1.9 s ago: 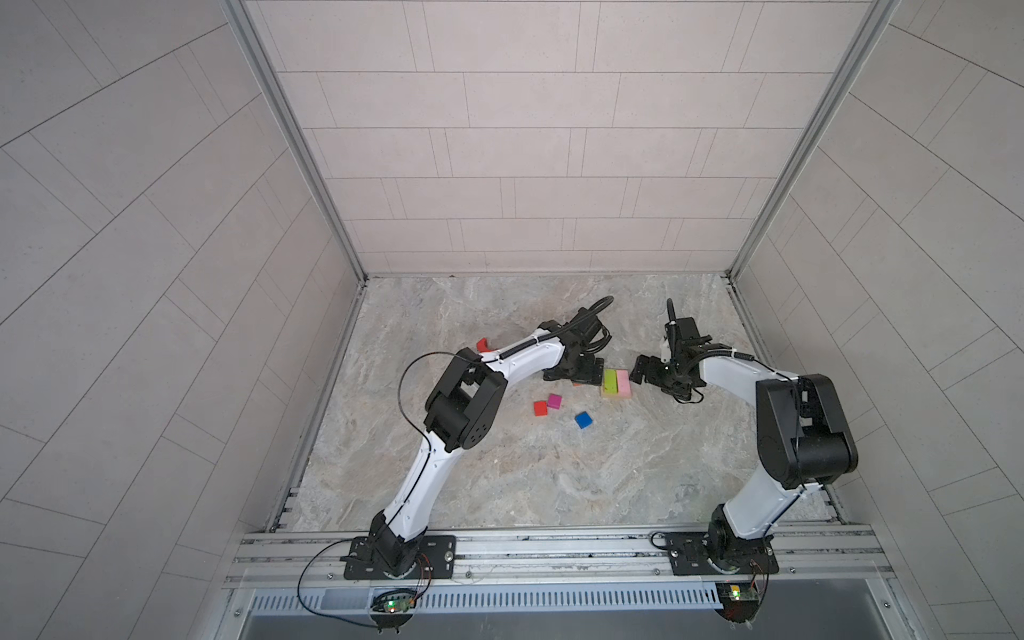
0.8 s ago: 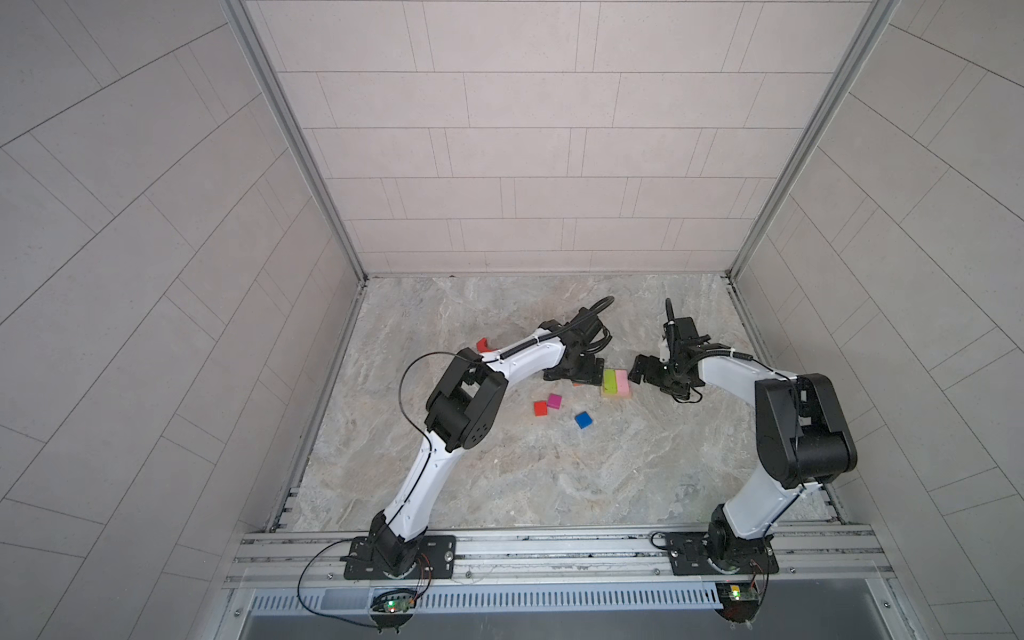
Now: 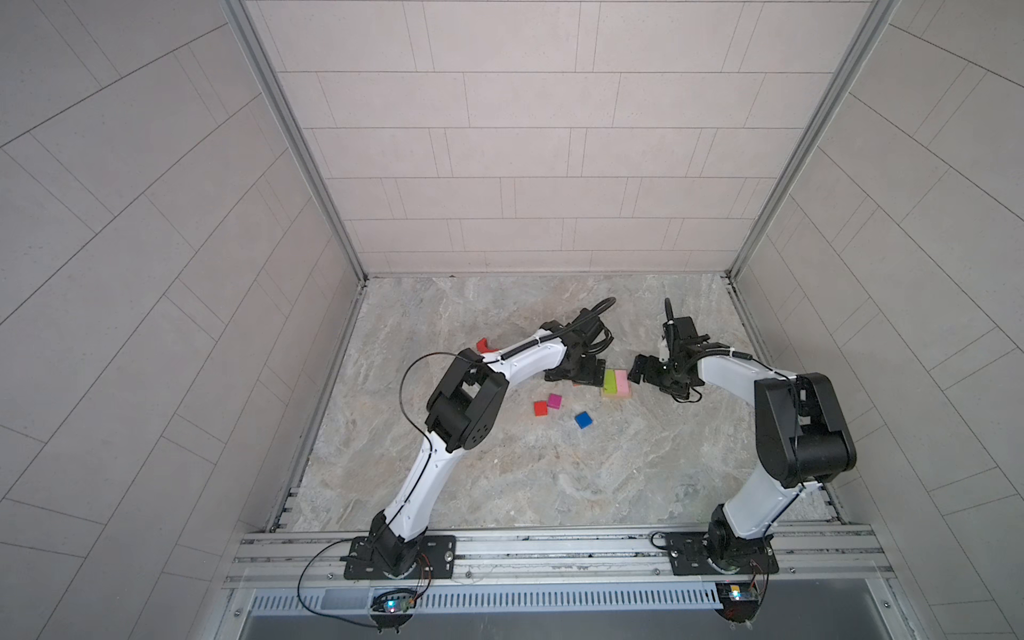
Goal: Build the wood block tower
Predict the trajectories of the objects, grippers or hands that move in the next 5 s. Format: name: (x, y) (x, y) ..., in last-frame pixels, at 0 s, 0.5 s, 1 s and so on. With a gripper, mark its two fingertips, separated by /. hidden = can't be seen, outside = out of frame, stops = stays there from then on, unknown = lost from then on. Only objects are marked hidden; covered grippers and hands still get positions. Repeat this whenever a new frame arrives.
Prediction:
left gripper: (603, 386)/(605, 379) (598, 389)/(600, 382) (562, 378)/(562, 371) (525, 366)/(523, 360) (498, 357)/(507, 350) (467, 363)/(504, 341) (469, 365)/(501, 344) (469, 363)/(498, 345) (468, 360)/(497, 348) (470, 356)/(493, 351) (493, 358)/(509, 356)
right gripper: (629, 381)/(629, 374) (637, 378)/(637, 373) (619, 382)/(618, 374) (602, 386)/(598, 374) (598, 378)/(592, 365) (603, 389)/(597, 376) (606, 394)/(598, 381) (608, 395)/(600, 382) stops

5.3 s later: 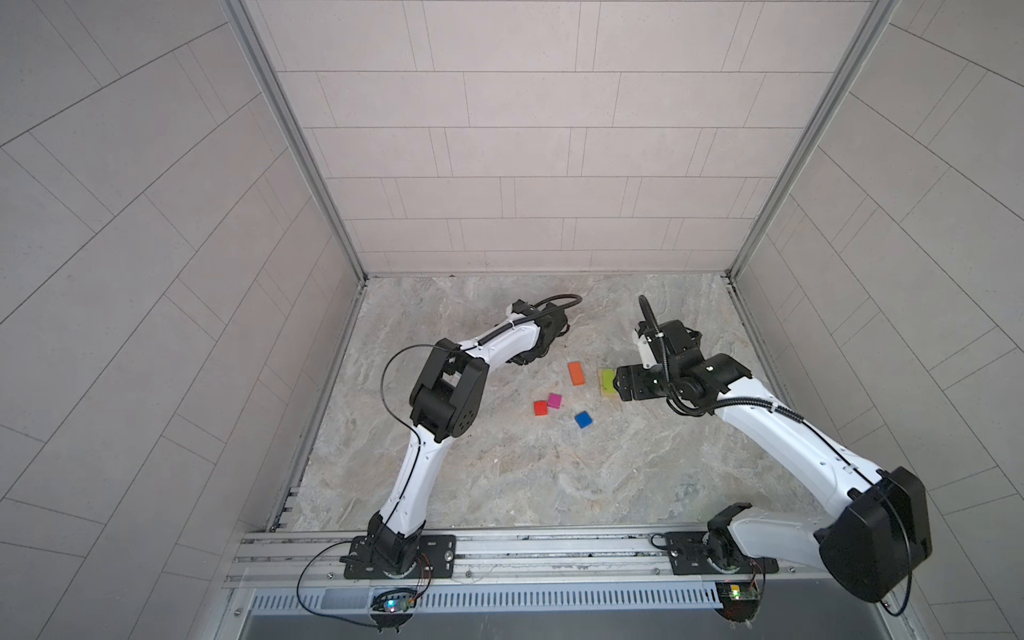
left gripper: (514, 362)/(526, 360) (523, 374)/(535, 378) (529, 383)/(541, 390) (532, 388)/(544, 396) (532, 389)/(545, 398) (526, 383)/(540, 393) (501, 370)/(524, 378) (480, 367)/(490, 358) (471, 371)/(469, 359) (468, 361)/(467, 353) (468, 355)/(466, 350)
right gripper: (621, 398)/(613, 384) (626, 400)/(618, 383) (627, 400)/(620, 382) (627, 400)/(621, 382) (627, 400)/(620, 382) (626, 401)/(618, 383) (615, 398)/(601, 379) (582, 393)/(564, 377) (545, 389)/(527, 376) (518, 392)/(499, 379) (505, 394)/(486, 382)

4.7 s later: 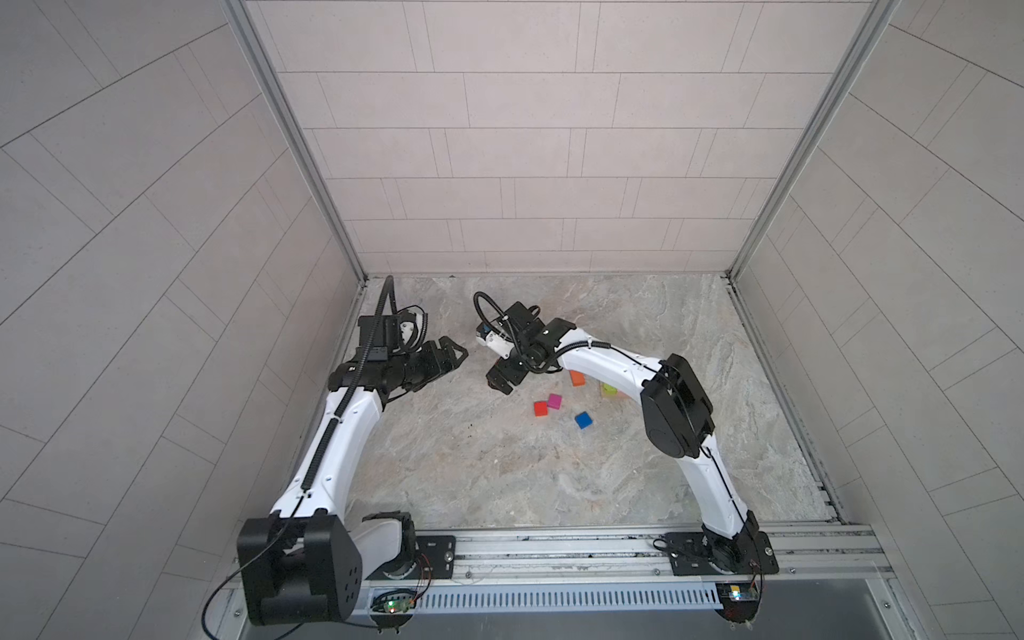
left gripper: (467, 357)/(466, 350) (469, 354)/(467, 349) (469, 354)/(467, 349) (469, 354)/(467, 349) (471, 355)/(470, 350) (473, 356)/(473, 351) (481, 358)/(481, 354) (489, 361)/(489, 356) stops
right gripper: (507, 394)/(488, 381) (503, 395)/(484, 382) (502, 393)/(483, 381) (504, 393)/(486, 383) (515, 385)/(500, 375) (528, 375)/(516, 364) (550, 368)/(541, 357) (579, 377)/(573, 364) (602, 385)/(598, 371) stops

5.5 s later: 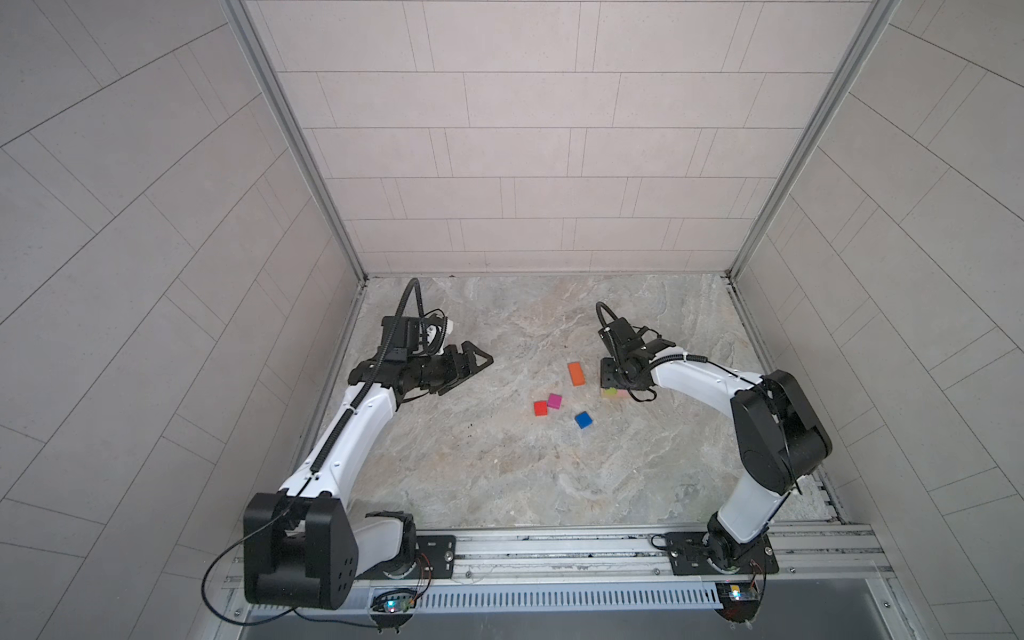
right gripper: (605, 389)/(602, 374) (604, 389)/(602, 374) (603, 389)/(602, 374) (601, 390)/(600, 372) (596, 389)/(596, 367) (598, 386)/(595, 364) (590, 379)/(584, 358) (566, 376)/(558, 357) (560, 374)/(552, 355) (557, 376)/(549, 357) (547, 379)/(541, 358)

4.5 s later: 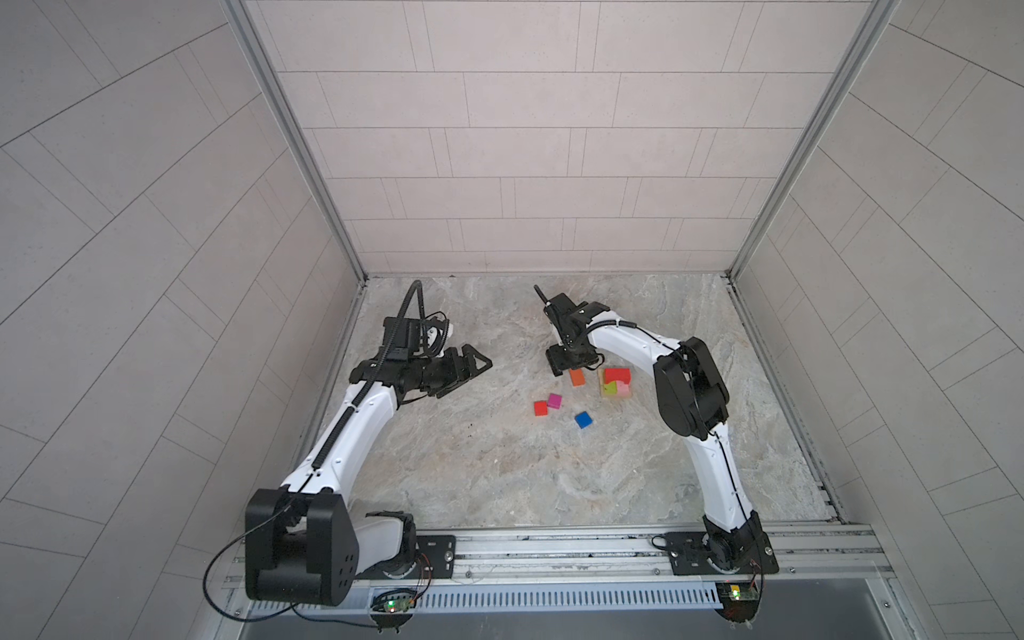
left gripper: (493, 365)/(493, 360) (493, 365)/(493, 361) (497, 369)/(496, 364) (519, 371)/(520, 364) (539, 366)/(554, 355) (537, 377)/(581, 354) (543, 381)/(591, 358) (544, 383)/(593, 363) (545, 385)/(594, 369) (545, 385)/(593, 372) (544, 385)/(588, 374)
right gripper: (557, 376)/(549, 357) (547, 379)/(541, 358) (549, 380)/(542, 359) (583, 368)/(575, 347) (620, 383)/(610, 361) (633, 390)/(620, 366) stops

